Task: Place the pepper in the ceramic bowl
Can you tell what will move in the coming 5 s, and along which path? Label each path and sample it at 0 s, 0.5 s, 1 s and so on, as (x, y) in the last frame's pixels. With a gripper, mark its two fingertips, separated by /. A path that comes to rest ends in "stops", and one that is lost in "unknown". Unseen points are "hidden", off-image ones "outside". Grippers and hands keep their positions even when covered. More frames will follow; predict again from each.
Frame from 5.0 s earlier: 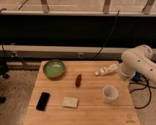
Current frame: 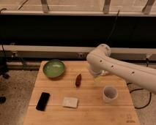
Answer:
robot's right gripper: (94, 85)/(85, 70) (91, 84)/(82, 71) (90, 84)/(80, 71) (88, 84)/(78, 72) (88, 84)/(77, 73) (87, 84)/(75, 75) (87, 83)/(74, 76) (86, 83)/(73, 77) (86, 84)/(73, 78) stops

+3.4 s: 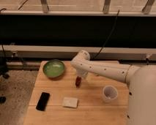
dark red pepper: (78, 81) (78, 81) (78, 81) (78, 81) (78, 81) (77, 80) (75, 79) (74, 77) (72, 76) (71, 75) (69, 74)
robot's right gripper: (87, 83)/(73, 77) (86, 83)/(73, 78) (86, 83)/(73, 78) (86, 83)/(72, 78) (85, 84)/(72, 79) (81, 83)/(76, 81) (77, 82)/(76, 81) (75, 80)/(74, 80) (72, 78)/(71, 78) (70, 77)/(69, 76) (67, 75)/(66, 75)

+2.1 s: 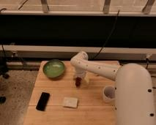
dark red pepper: (78, 81) (77, 80) (75, 78) (74, 77) (72, 76) (71, 75) (69, 73) (67, 72) (66, 71) (64, 70) (64, 69)
robot's right gripper: (84, 84)/(73, 80) (80, 83)/(77, 82) (76, 81)/(75, 81) (74, 80)/(73, 80) (71, 78)/(70, 77) (69, 76)/(68, 76) (66, 75)/(65, 75) (65, 73)/(64, 73) (63, 72)/(63, 72) (62, 70)/(61, 70) (62, 69)/(61, 69)

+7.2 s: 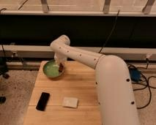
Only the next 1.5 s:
robot's right gripper: (59, 67)/(58, 67) (59, 66)/(58, 66) (59, 66)/(57, 66) (61, 66)/(53, 65)

